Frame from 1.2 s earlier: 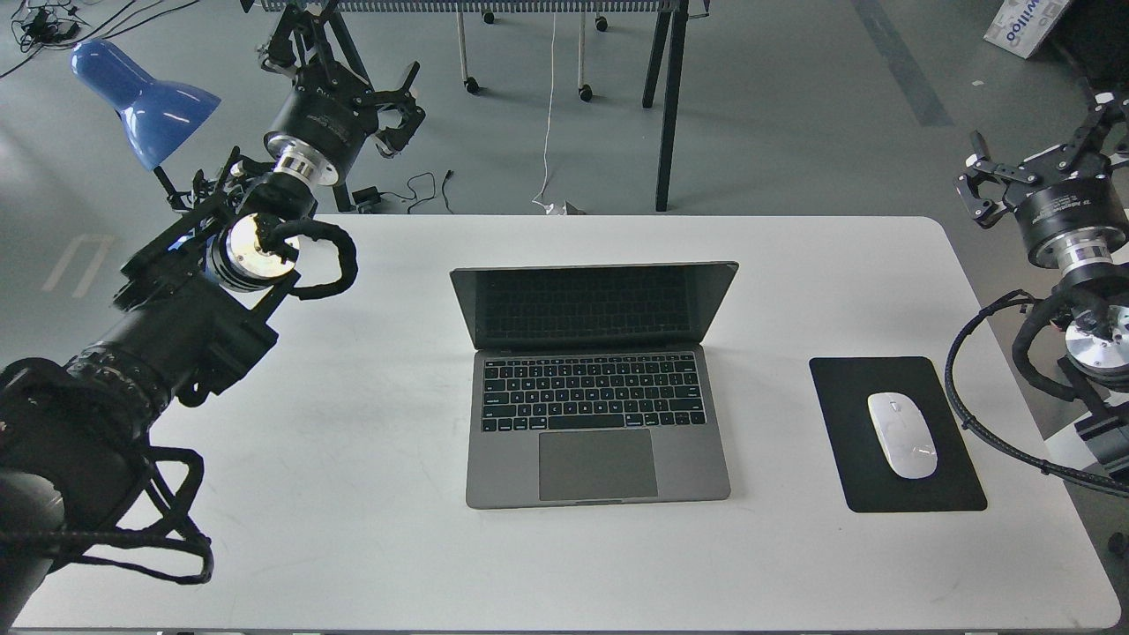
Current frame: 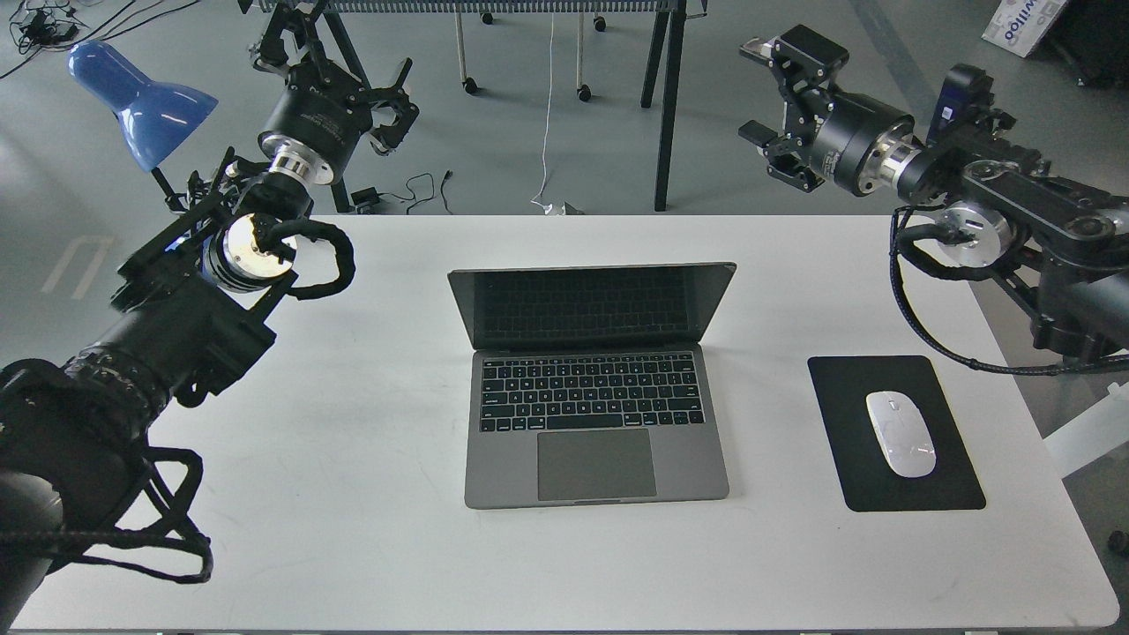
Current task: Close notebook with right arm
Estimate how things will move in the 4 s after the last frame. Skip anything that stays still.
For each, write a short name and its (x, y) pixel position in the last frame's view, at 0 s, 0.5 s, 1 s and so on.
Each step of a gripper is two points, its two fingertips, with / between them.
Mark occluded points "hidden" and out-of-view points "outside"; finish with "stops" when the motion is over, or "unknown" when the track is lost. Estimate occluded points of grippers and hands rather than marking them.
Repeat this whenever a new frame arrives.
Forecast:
grey laptop: (593, 385) (597, 392) (597, 407) (598, 424) stops
robot's right gripper: (735, 56)/(736, 130) (615, 169)/(642, 225) (622, 224)/(649, 278) (619, 289)/(646, 339) (618, 362)/(646, 410) (620, 390)/(651, 436) (625, 390)/(656, 436) (681, 270)/(696, 326) outside/(881, 69)

